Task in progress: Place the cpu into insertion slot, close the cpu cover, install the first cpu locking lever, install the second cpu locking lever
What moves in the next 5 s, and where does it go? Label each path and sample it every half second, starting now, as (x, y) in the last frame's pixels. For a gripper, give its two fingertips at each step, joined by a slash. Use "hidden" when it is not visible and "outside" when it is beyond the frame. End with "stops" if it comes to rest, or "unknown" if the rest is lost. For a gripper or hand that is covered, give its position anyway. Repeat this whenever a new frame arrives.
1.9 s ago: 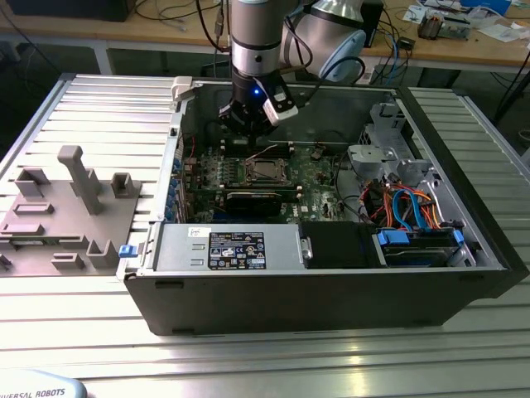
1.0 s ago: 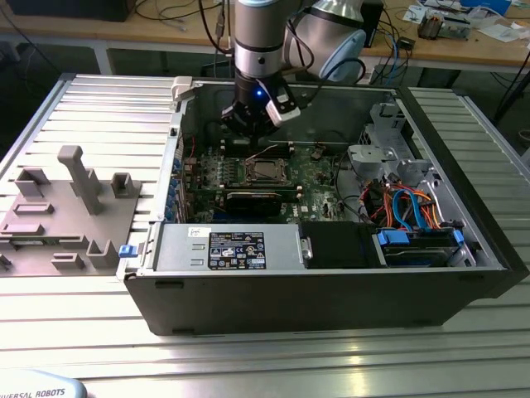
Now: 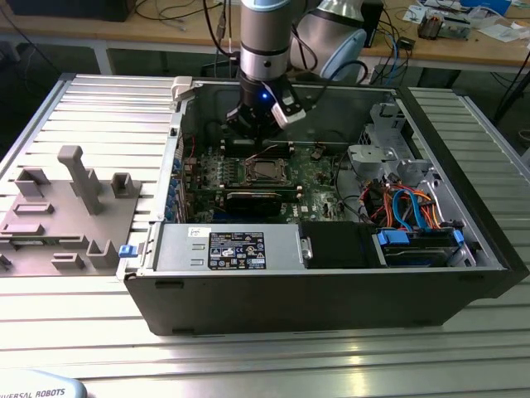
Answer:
gripper: (257, 151)/(256, 151) (259, 152)/(259, 152) (261, 154)/(261, 154) (264, 156)/(264, 156) (266, 158)/(266, 158) (268, 159)/(267, 159) (271, 160)/(271, 160) stops

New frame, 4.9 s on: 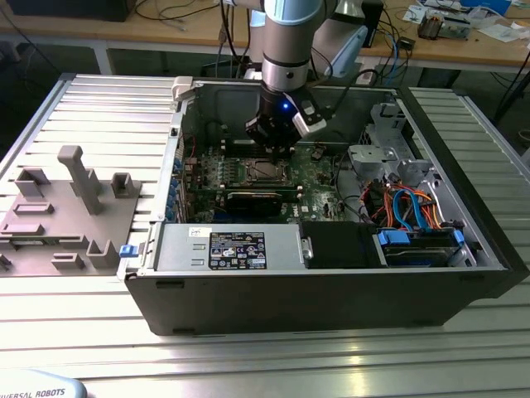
gripper: (273, 159)/(273, 159) (274, 161)/(273, 161) (274, 163)/(274, 163) (274, 165)/(274, 165) (274, 167)/(274, 167) (275, 169)/(274, 169) (275, 171)/(275, 171) (275, 173)/(275, 173) (276, 169)/(276, 169) (276, 166)/(276, 166) (277, 163)/(276, 163)

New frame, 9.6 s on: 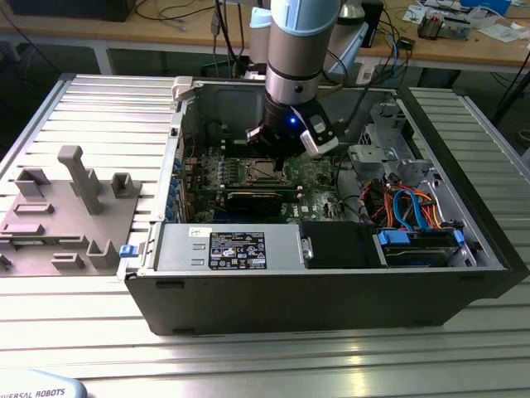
gripper: (278, 168)/(277, 168) (278, 172)/(278, 172) (278, 174)/(278, 174) (278, 175)/(278, 175) (275, 176)/(275, 176) (274, 177)/(274, 177) (273, 178)/(273, 178) (270, 179)/(270, 179) (262, 180)/(262, 180) (254, 182)/(253, 182) (247, 183)/(247, 183)

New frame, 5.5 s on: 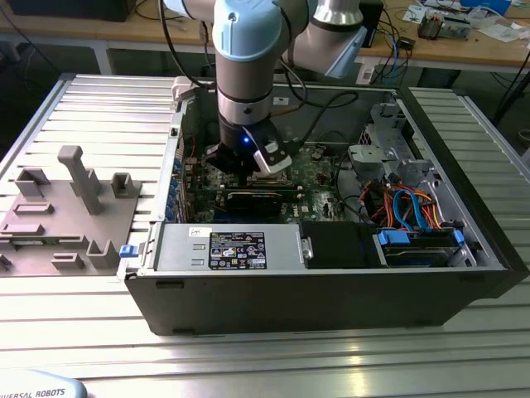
gripper: (243, 182)/(243, 182) (242, 181)/(242, 181) (242, 179)/(241, 179) (242, 180)/(241, 180) (242, 181)/(241, 181) (242, 178)/(242, 178) (251, 177)/(250, 177) (258, 178)/(258, 178) (266, 179)/(266, 179) (270, 177)/(270, 177) (271, 174)/(270, 174)

